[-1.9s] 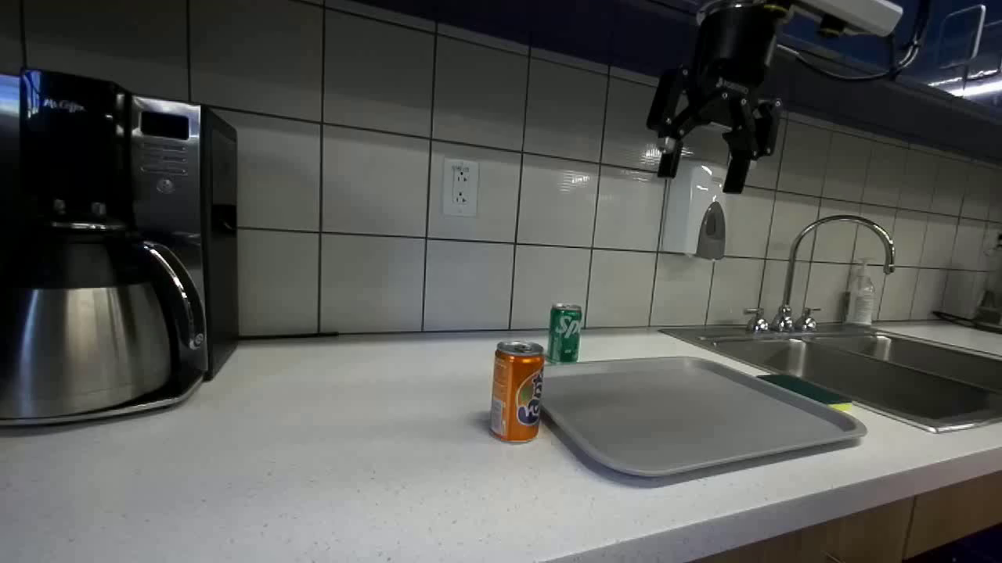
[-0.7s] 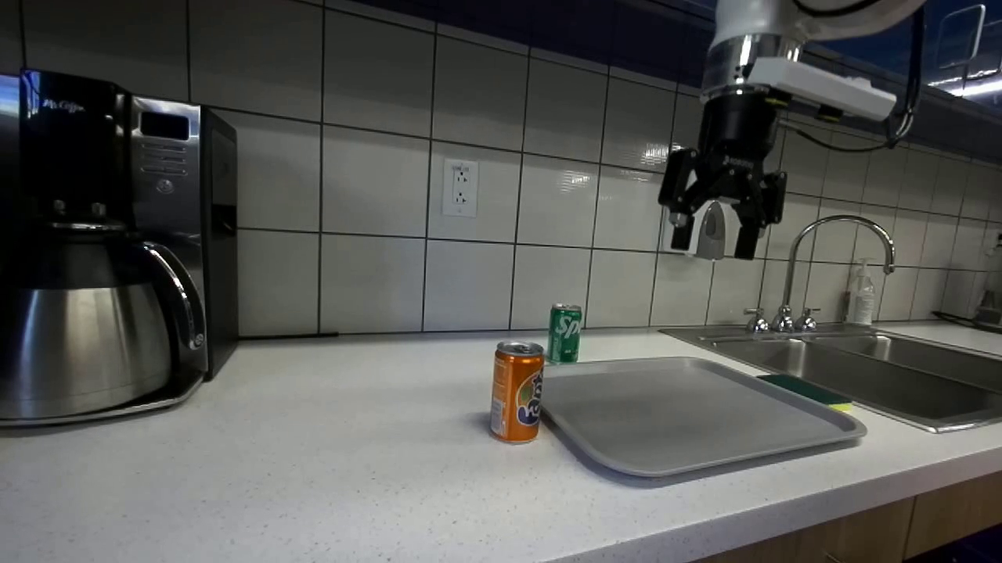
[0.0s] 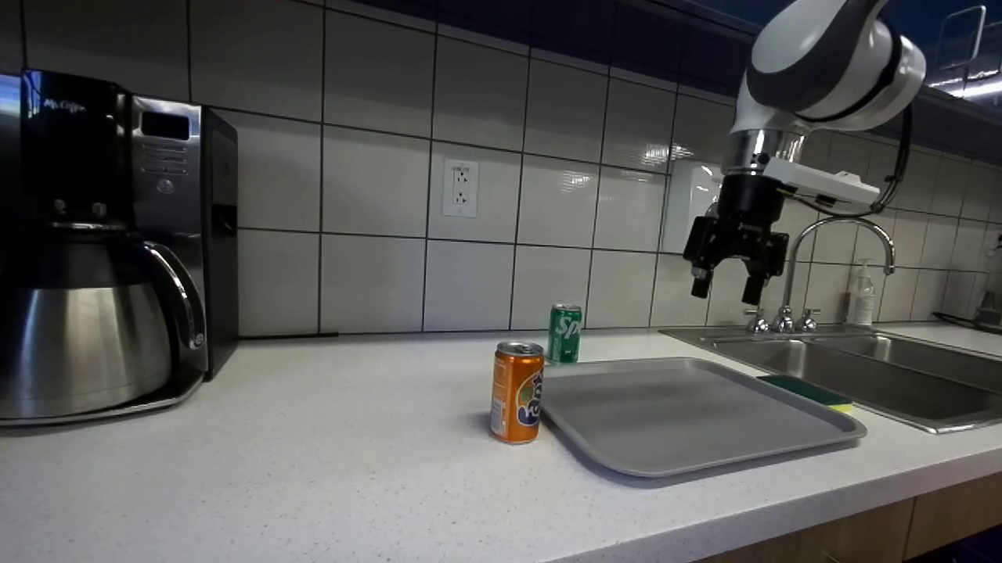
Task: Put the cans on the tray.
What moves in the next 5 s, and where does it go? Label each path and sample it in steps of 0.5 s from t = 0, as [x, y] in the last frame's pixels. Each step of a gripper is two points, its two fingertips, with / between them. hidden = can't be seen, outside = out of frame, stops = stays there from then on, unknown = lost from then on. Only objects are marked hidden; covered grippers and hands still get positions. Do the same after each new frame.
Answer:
gripper: [746, 302]/[702, 297] [713, 300]/[671, 295] [673, 297]/[633, 294] [638, 300]/[601, 298] [599, 287]/[563, 284] [582, 293]/[546, 291] [580, 309]/[544, 308] [582, 322]/[545, 322] [584, 326]/[548, 327] stops

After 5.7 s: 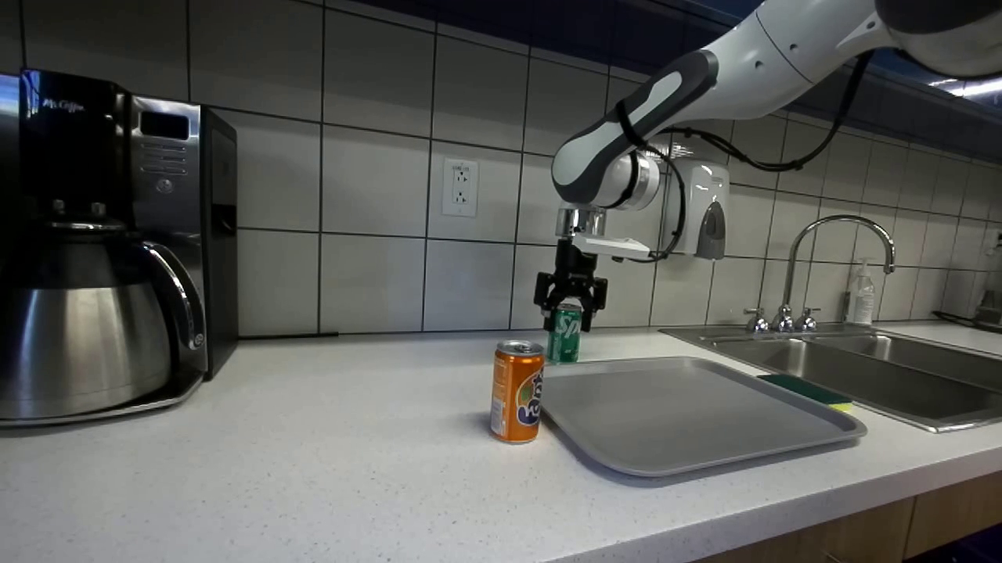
green Sprite can: [564, 335] [562, 323] [561, 311] [562, 288] [586, 289] [612, 308] [638, 326] [660, 341] [673, 350] [686, 359] [692, 365]
gripper: [584, 331]/[551, 331] [579, 333]/[555, 333] [572, 312]/[548, 312] [573, 288]/[549, 288] [597, 289]/[571, 289] [628, 295]/[601, 295] [651, 315]/[624, 316] [672, 342]/[645, 345] [689, 352]/[661, 354] [703, 358]/[675, 360] [705, 360]/[676, 362]

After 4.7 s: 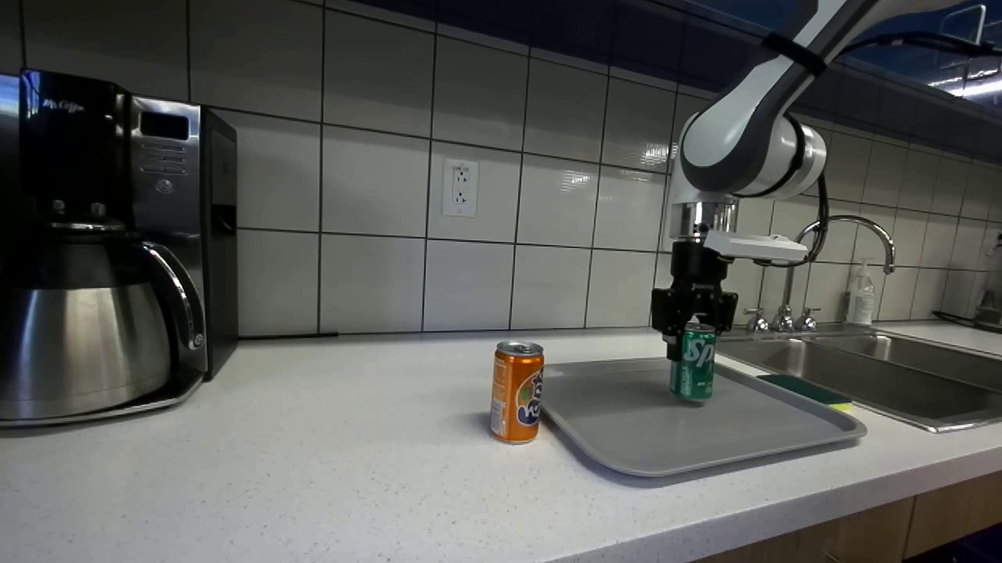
gripper: [704, 359]/[676, 361] [709, 356]/[672, 358] [709, 342]/[668, 344] [700, 310]/[661, 312] [674, 297]/[638, 299] [624, 297]/[583, 298] [566, 292]/[517, 294] [522, 292]/[464, 295] [516, 302]/[452, 306] [509, 303]/[443, 308] [498, 302]/[427, 305]

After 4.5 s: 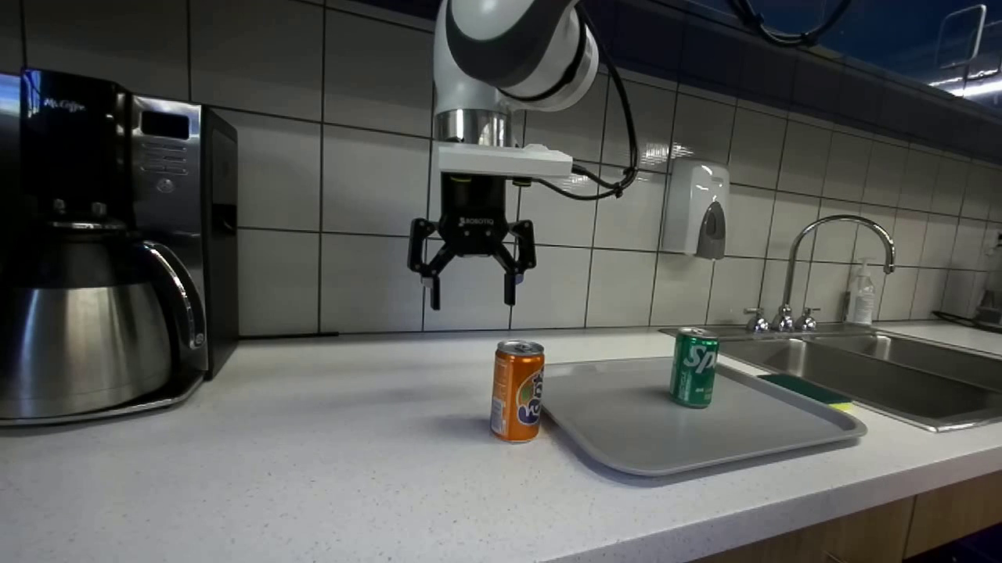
gripper: [507, 303]/[440, 308] [499, 301]/[428, 305] [537, 304]/[464, 309] [591, 317]/[521, 325] [571, 317]/[504, 318] [559, 343]/[490, 343] [554, 357]/[487, 359] [547, 368]/[482, 371] [542, 370]/[477, 374] stops

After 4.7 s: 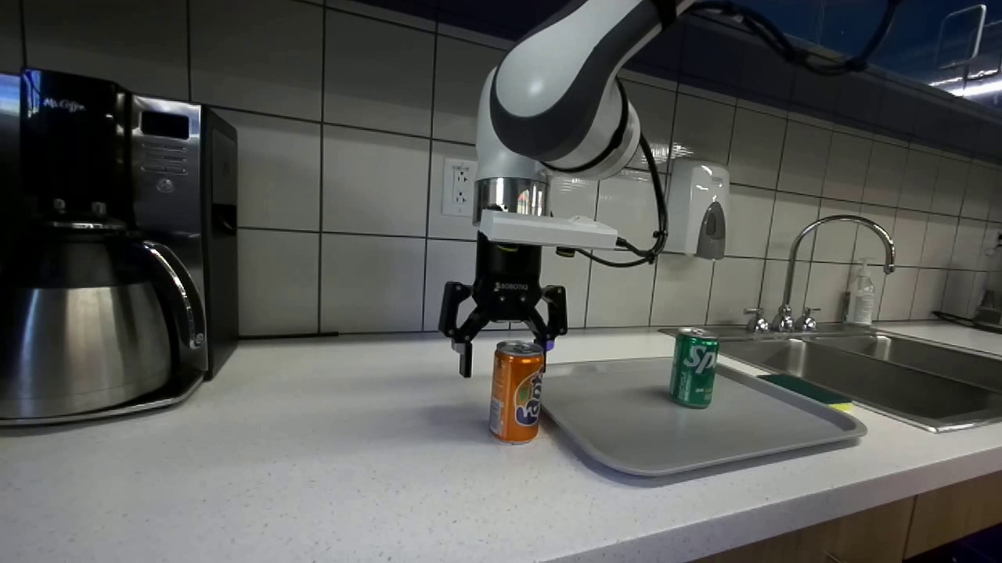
orange Fanta can: [515, 393] [515, 393] [515, 393] [514, 392] [512, 392] [510, 387] [511, 339] [537, 324] [589, 332] [623, 346] [639, 363]
gripper: [535, 370]/[470, 375] [538, 369]/[472, 375] [544, 370]/[478, 377] [546, 371]/[480, 378] [537, 379]/[493, 385] [536, 375]/[492, 380] [536, 323]/[492, 325] [563, 313]/[518, 315] [612, 320]/[568, 323] [651, 331]/[608, 335] [665, 355]/[624, 358]

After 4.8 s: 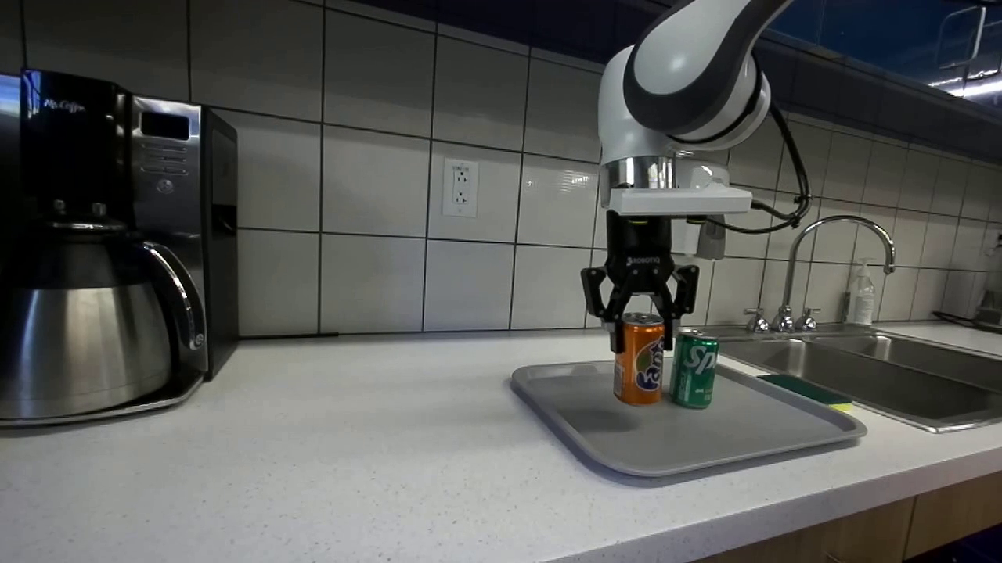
orange Fanta can: [639, 360] [640, 369] [641, 378] [643, 385] stops
gripper: [662, 349]/[620, 351] [662, 358]/[622, 360] [662, 365]/[624, 366] [667, 375]/[627, 377] [669, 358]/[611, 360] [667, 325]/[610, 327] [663, 289]/[603, 289] [645, 271]/[573, 270] [664, 264]/[585, 263] [733, 279]/[655, 277] [750, 275]/[676, 271]

